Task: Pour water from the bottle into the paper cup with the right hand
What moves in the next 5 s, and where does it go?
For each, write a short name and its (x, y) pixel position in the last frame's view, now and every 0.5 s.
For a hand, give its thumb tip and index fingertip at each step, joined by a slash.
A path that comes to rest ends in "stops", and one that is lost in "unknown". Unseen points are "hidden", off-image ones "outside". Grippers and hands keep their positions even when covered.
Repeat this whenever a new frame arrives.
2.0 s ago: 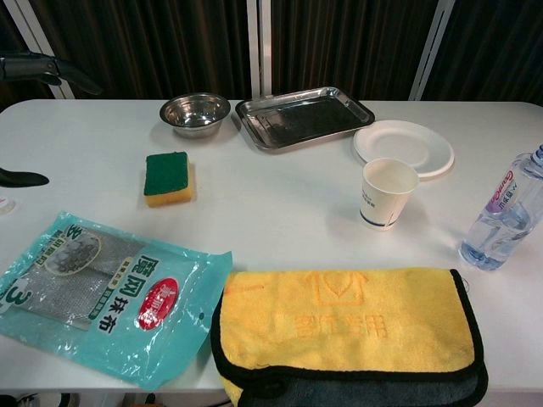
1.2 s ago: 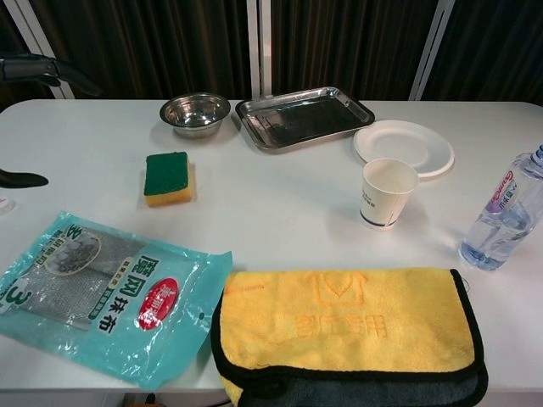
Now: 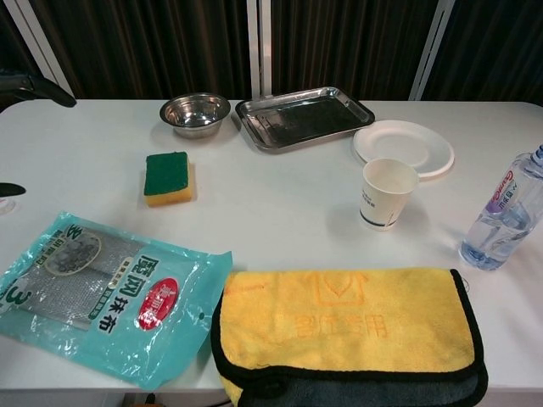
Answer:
clear plastic water bottle: (509, 210) (509, 210) (509, 210) (509, 210) (509, 210) (509, 210) (510, 210) (519, 195) (537, 158) (538, 123) (513, 125)
left robot hand: (25, 190)/(75, 103) (21, 190)/(71, 104) (22, 189)/(73, 104) (21, 189)/(72, 103) (19, 189)/(70, 103) (18, 189)/(69, 103) (18, 189)/(68, 103) (17, 189)/(67, 103) (16, 189)/(66, 104) (13, 189)/(63, 104) (9, 186)/(58, 101)
right robot hand: outside outside (527, 238)/(520, 153) (514, 238)/(507, 154) (505, 236)/(496, 156) (502, 226)/(486, 170) (503, 219)/(481, 190) (516, 202)/(500, 173) (541, 159)/(530, 129) (534, 131)/(528, 102) (500, 142)/(490, 109)

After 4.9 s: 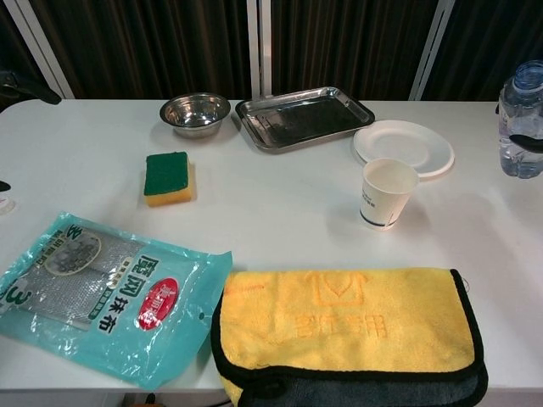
clear plastic water bottle: (524, 122) (484, 135) (464, 133) (457, 137) (447, 139) (450, 135) (448, 134) (439, 133) (435, 132) stops
left robot hand: (10, 187)/(59, 102) (5, 183)/(53, 98) (1, 180)/(46, 93) (0, 178)/(41, 92) (0, 175)/(34, 88) (0, 175)/(34, 88) (0, 176)/(33, 89) (0, 176)/(30, 88) stops
right robot hand: (511, 137)/(497, 109) (470, 156)/(468, 110) (453, 158)/(444, 109) (448, 161)/(430, 115) (443, 160)/(415, 120) (450, 154)/(418, 118) (451, 151)/(418, 117) (445, 149)/(411, 115) stops

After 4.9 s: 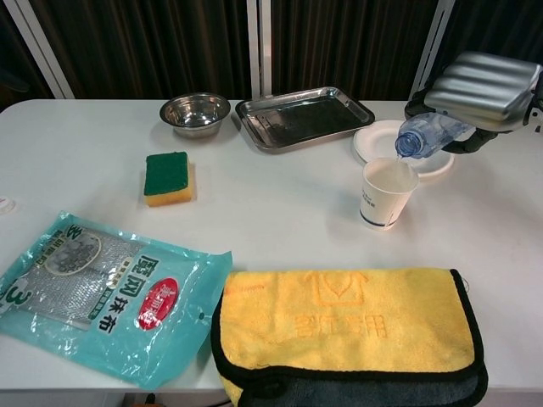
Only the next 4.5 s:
clear plastic water bottle: (434, 132) (437, 130) (454, 93) (484, 104) (490, 138) (477, 153) (468, 159) (473, 161) stops
left robot hand: (0, 176)/(28, 88) (0, 177)/(29, 89) (0, 179)/(31, 91) (0, 184)/(38, 99) (0, 190)/(44, 107) (0, 191)/(45, 109) (0, 191)/(44, 108) (0, 190)/(46, 108) (0, 186)/(34, 102) outside
right robot hand: (441, 148)/(407, 114) (439, 148)/(410, 111) (442, 109)/(436, 76) (468, 112)/(464, 87) (477, 141)/(468, 121) (464, 158)/(455, 137) (456, 166)/(445, 144) (467, 184)/(461, 119) (518, 194)/(506, 112) outside

